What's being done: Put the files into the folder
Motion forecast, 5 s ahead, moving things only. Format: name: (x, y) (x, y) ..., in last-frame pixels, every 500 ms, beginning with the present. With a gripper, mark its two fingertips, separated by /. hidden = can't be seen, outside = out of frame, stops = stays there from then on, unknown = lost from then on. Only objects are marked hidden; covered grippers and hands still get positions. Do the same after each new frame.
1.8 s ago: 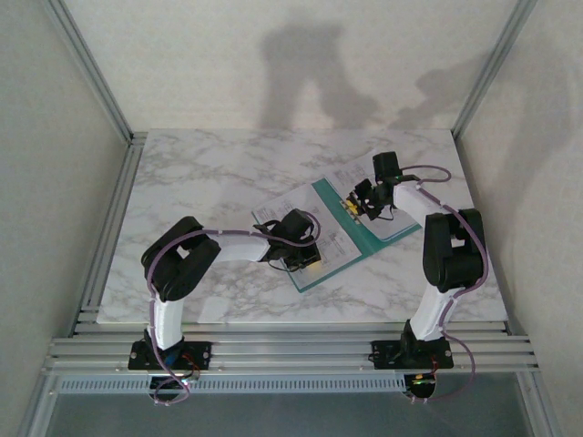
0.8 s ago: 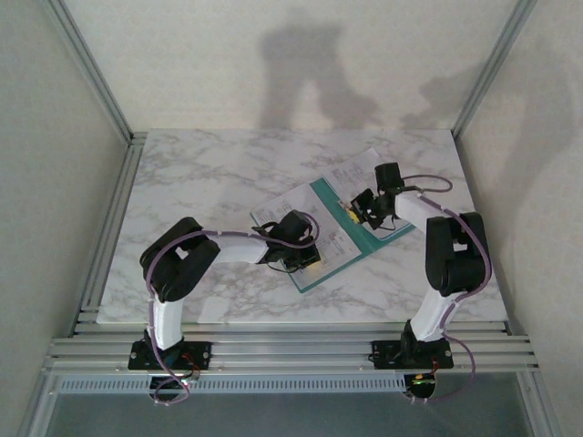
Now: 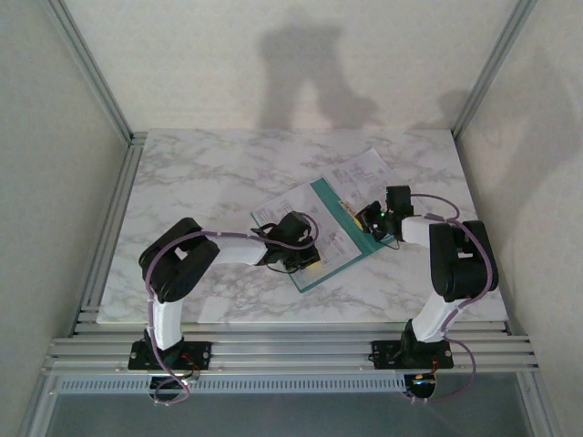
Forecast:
robot's left gripper: (316, 261)/(316, 261) (316, 261)/(316, 261) (316, 260)/(316, 260) (315, 260)/(315, 260) (309, 262)/(310, 262) (305, 263)/(305, 262) (302, 263)/(302, 262) (298, 262)/(298, 262) stops

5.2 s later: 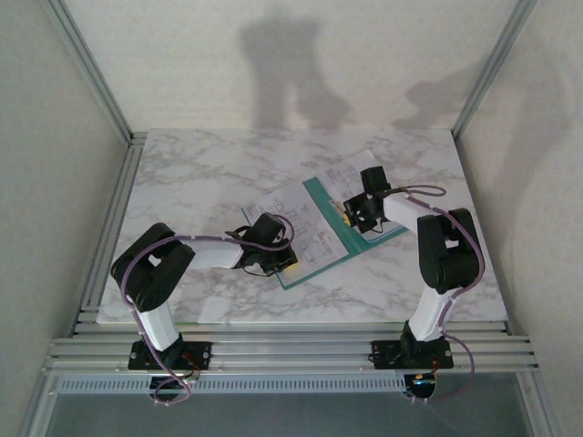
teal folder with printed papers: (328, 217) (327, 218) (327, 218) (326, 218) (325, 218) (325, 218) (325, 218) (323, 218) (319, 221) (314, 224) (314, 224)
robot's left gripper: (293, 263)/(293, 263) (291, 264)/(291, 263) (291, 264)/(291, 264) (290, 264)/(291, 263) (289, 264)/(290, 264) (289, 264)/(290, 264) (289, 264)/(289, 264) (287, 264)/(288, 264) (283, 268)/(283, 268) (279, 271)/(280, 270) (279, 271)/(280, 270)
robot's right gripper: (348, 220)/(348, 220) (348, 223)/(348, 223) (349, 225)/(349, 225) (348, 227)/(348, 227) (346, 228)/(346, 228) (346, 228)/(346, 228) (346, 228)/(346, 228) (343, 229)/(344, 230) (339, 230)/(340, 233) (334, 230)/(335, 232) (334, 229)/(336, 231)

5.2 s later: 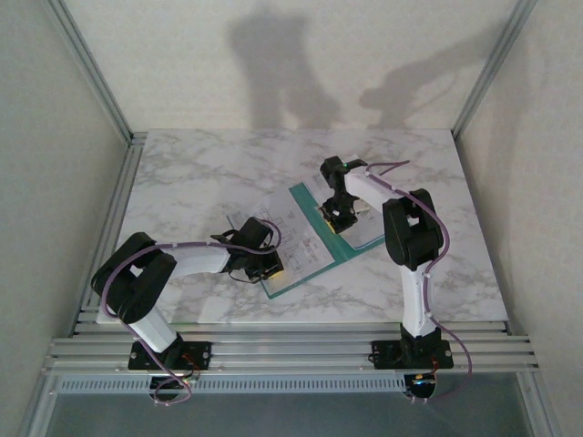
teal folder with printed papers: (314, 224) (314, 224) (314, 224) (308, 223) (302, 222) (299, 222) stops
robot's left gripper: (279, 271)/(280, 270) (279, 271)/(280, 270) (279, 271)/(280, 270) (278, 271)/(278, 270) (244, 257)/(245, 256) (233, 246)/(242, 240) (208, 240)/(220, 229) (209, 246)/(220, 236) (209, 247)/(222, 238) (211, 250)/(224, 242) (210, 266)/(225, 257)
robot's right gripper: (333, 229)/(335, 232) (330, 230)/(333, 233) (325, 204)/(331, 211) (329, 214)/(336, 222) (331, 228)/(340, 235) (323, 243)/(327, 247) (301, 247)/(301, 247) (300, 250)/(300, 250) stops

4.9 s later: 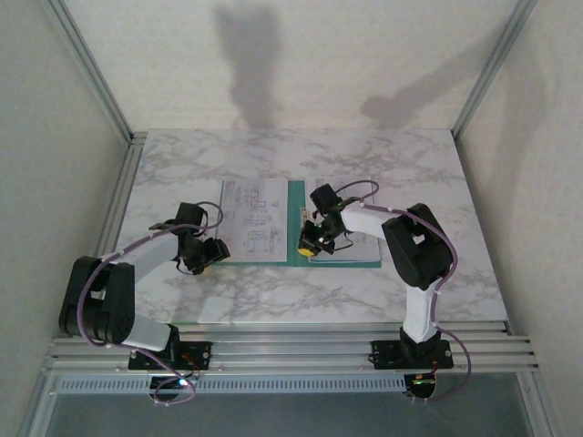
robot's left gripper: (209, 266)/(224, 257) (213, 263)/(227, 254) (221, 248)/(231, 239) (215, 255)/(225, 246) (207, 258)/(216, 249) (212, 244)/(218, 238) (207, 249)/(215, 241) (206, 247)/(215, 239) (207, 246)/(216, 238) (211, 244)/(218, 238) (216, 241)/(217, 240)

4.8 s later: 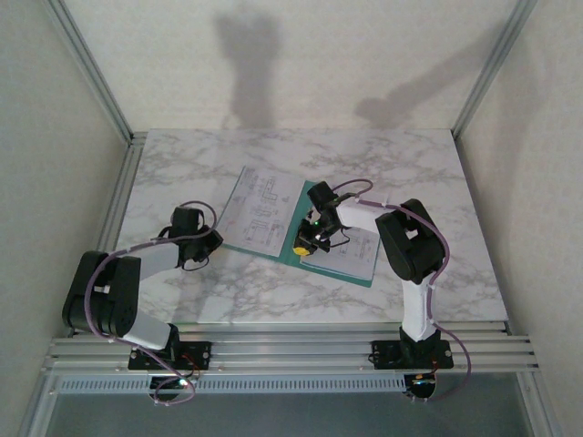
teal folder with printed papers: (299, 224) (301, 223) (303, 221) (309, 219) (322, 223) (324, 225) (318, 225) (299, 224) (296, 234) stops
robot's left gripper: (215, 243)/(218, 240) (216, 234)/(216, 234) (216, 224)/(216, 224) (248, 209)/(248, 209) (282, 213)/(282, 213) (294, 221)/(296, 221) (270, 209)/(290, 207) (233, 218)/(252, 208) (224, 222)/(250, 204) (200, 206)/(229, 189) (184, 212)/(216, 196)
robot's right gripper: (297, 253)/(297, 253) (296, 252)/(297, 253) (289, 236)/(299, 242) (284, 193)/(299, 204) (284, 186)/(301, 197) (303, 201)/(303, 201) (305, 214)/(305, 214) (294, 225)/(295, 225) (322, 235)/(342, 242) (383, 191)/(418, 201) (395, 216)/(426, 222)

